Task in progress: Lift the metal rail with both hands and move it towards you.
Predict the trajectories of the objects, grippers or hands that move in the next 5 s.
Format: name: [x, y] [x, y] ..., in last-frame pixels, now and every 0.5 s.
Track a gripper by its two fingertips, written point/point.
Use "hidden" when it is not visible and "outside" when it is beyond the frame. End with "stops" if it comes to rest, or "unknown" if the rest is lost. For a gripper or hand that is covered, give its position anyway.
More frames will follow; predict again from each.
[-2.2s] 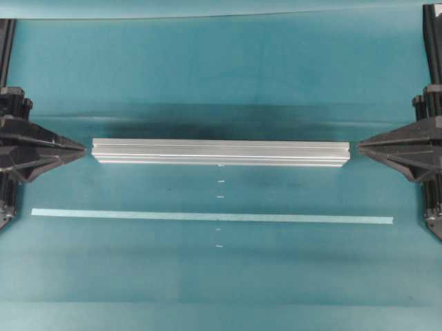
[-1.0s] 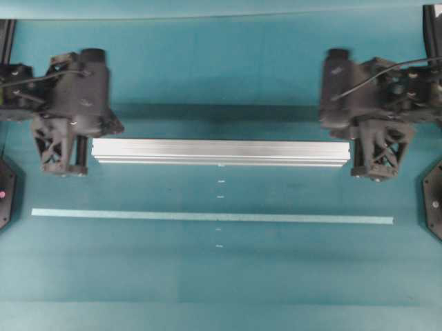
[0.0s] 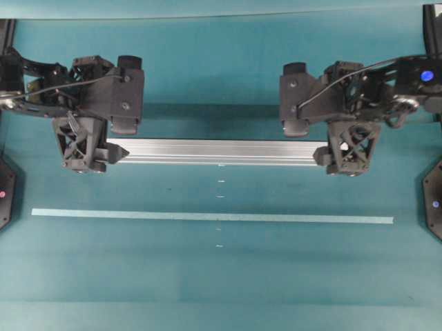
silver metal rail: [221, 152] [221, 152] [221, 152] [221, 152] [221, 152] [221, 152] [221, 152] [220, 152] [218, 143] [221, 128] [225, 118]
robot's left gripper: [146, 109]/[141, 159] [150, 116]/[145, 164] [153, 124]/[150, 169] [157, 124]/[154, 167] [154, 132]/[153, 173] [153, 130]/[152, 172] [150, 143]/[150, 162] [151, 146]/[150, 161] [147, 139]/[147, 154] [135, 120]/[136, 138] [128, 106]/[129, 127]
robot's right gripper: [312, 163]/[309, 117] [308, 172]/[307, 128] [303, 172]/[303, 129] [301, 173]/[302, 132] [302, 174]/[303, 134] [300, 176]/[302, 136] [300, 172]/[301, 148] [300, 169]/[301, 152] [300, 161]/[301, 144] [314, 144]/[315, 126] [342, 137]/[344, 116]

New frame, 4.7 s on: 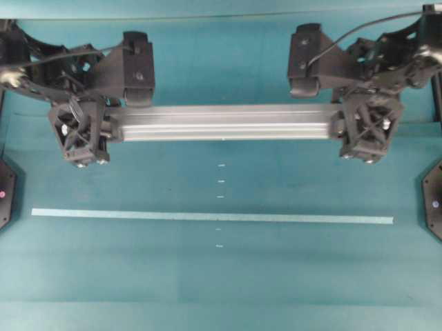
silver metal rail: [224, 123] [226, 115] [228, 115] [225, 130] [220, 154] [219, 173] [221, 185] [219, 193] [219, 198] stops
robot's left gripper: [132, 117]/[133, 136] [122, 103]/[123, 125] [120, 104]/[121, 127] [123, 121]/[124, 143] [134, 145]/[134, 164] [142, 164]/[142, 181] [145, 177]/[145, 193] [142, 188]/[143, 204] [142, 190]/[142, 205] stops
robot's right gripper: [324, 141]/[325, 121] [347, 135]/[349, 113] [352, 143]/[354, 119] [343, 156]/[346, 134] [320, 176]/[323, 156] [312, 191]/[314, 173] [308, 200]/[310, 183] [303, 208]/[305, 191] [302, 213]/[304, 196] [302, 217]/[303, 200] [301, 218]/[302, 201]

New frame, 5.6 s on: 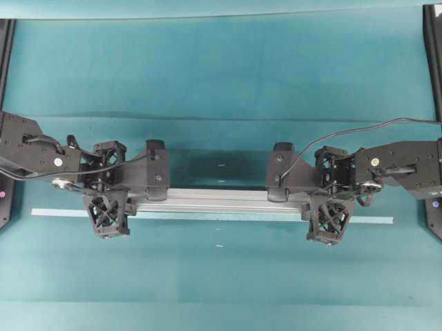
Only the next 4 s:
robot's left gripper: [148, 192]/[148, 208] [150, 194]/[150, 209] [151, 182]/[153, 221] [153, 181]/[155, 220] [144, 165]/[145, 208] [115, 150]/[114, 197] [101, 136]/[97, 188] [92, 127]/[86, 181] [91, 127]/[85, 181]
robot's right gripper: [302, 218]/[304, 201] [301, 217]/[303, 200] [300, 226]/[305, 190] [298, 224]/[304, 185] [291, 196]/[299, 153] [301, 184]/[308, 137] [327, 174]/[330, 122] [360, 166]/[360, 112] [361, 166]/[361, 111]

